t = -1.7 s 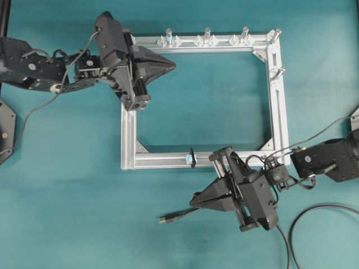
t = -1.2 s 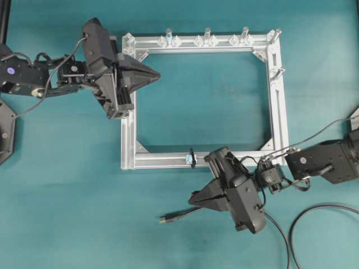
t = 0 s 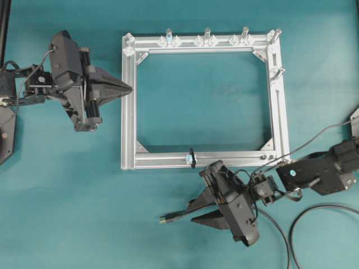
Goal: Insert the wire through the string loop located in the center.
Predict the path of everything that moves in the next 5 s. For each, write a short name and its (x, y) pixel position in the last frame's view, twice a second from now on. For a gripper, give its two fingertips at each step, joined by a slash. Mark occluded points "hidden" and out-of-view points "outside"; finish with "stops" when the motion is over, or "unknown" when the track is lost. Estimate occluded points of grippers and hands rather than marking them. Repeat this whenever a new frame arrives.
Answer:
black wire with USB plug: (270, 219) (270, 219) (270, 219) (271, 219) (271, 220) (271, 219) (274, 218) (278, 216) (283, 211) (293, 200) (297, 194)
robot's left gripper: (129, 88)/(129, 92) (128, 89)/(129, 92) (128, 89)/(129, 92) (129, 92)/(129, 95) (129, 92)/(129, 95) (127, 93)/(128, 96) (127, 94)/(128, 98) (128, 96)/(128, 99) stops
robot's right gripper: (195, 228)/(187, 212) (190, 229)/(183, 213) (191, 229)/(184, 213) (192, 226)/(186, 211) (190, 221)/(188, 216) (190, 221)/(188, 216) (192, 219)/(190, 215) (203, 215)/(201, 210) (206, 206)/(205, 202) (225, 175)/(224, 171) (236, 157)/(235, 153)

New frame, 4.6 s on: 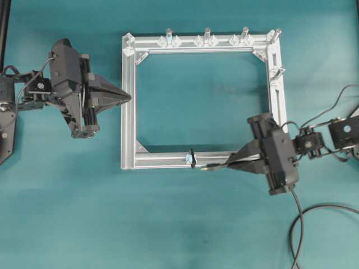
black wire with USB plug: (296, 197) (297, 193) (297, 193) (290, 194) (281, 196) (277, 197) (274, 198) stops
robot's left gripper: (128, 97)/(128, 100) (127, 97)/(128, 101) (128, 99)/(128, 102) (128, 100)/(128, 103) (128, 100)/(128, 104) (127, 101)/(128, 104) (129, 103)/(129, 107) (142, 142)/(142, 146) (143, 153)/(143, 157) (147, 151)/(146, 157) (152, 137)/(150, 164)
robot's right gripper: (229, 170)/(228, 165) (236, 156)/(235, 152) (236, 156)/(235, 152) (224, 158)/(223, 154) (203, 159)/(203, 154) (199, 157)/(198, 152) stops

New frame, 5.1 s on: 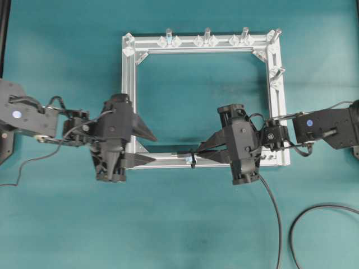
black wire with USB plug: (273, 198) (273, 198) (273, 198) (273, 198) (272, 198) (272, 198) (272, 198) (267, 198) (258, 199) (249, 200) (245, 201)
robot's left gripper: (154, 137)/(152, 164) (182, 144)/(181, 170) (183, 148)/(182, 166) (183, 151)/(183, 162) (183, 151)/(183, 162) (183, 151)/(183, 161) (183, 151)/(183, 161) (182, 151)/(181, 161) (163, 149)/(163, 158) (151, 148)/(151, 157) (147, 150)/(146, 158)
robot's right gripper: (199, 157)/(198, 153) (199, 157)/(198, 153) (198, 157)/(198, 153) (198, 157)/(198, 152) (199, 157)/(198, 153) (198, 156)/(198, 152) (199, 161)/(197, 146) (201, 159)/(199, 144) (221, 155)/(219, 140) (226, 155)/(224, 140) (226, 155)/(224, 139)

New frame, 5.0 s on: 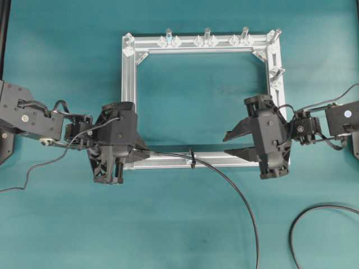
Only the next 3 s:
black wire with USB plug: (245, 201) (241, 201) (223, 202) (224, 203) (225, 203) (229, 203) (230, 203)
robot's left gripper: (147, 150)/(146, 158) (142, 153)/(141, 161) (111, 148)/(110, 156) (106, 149)/(105, 157) (107, 154)/(106, 162) (109, 148)/(107, 171) (111, 146)/(109, 170)

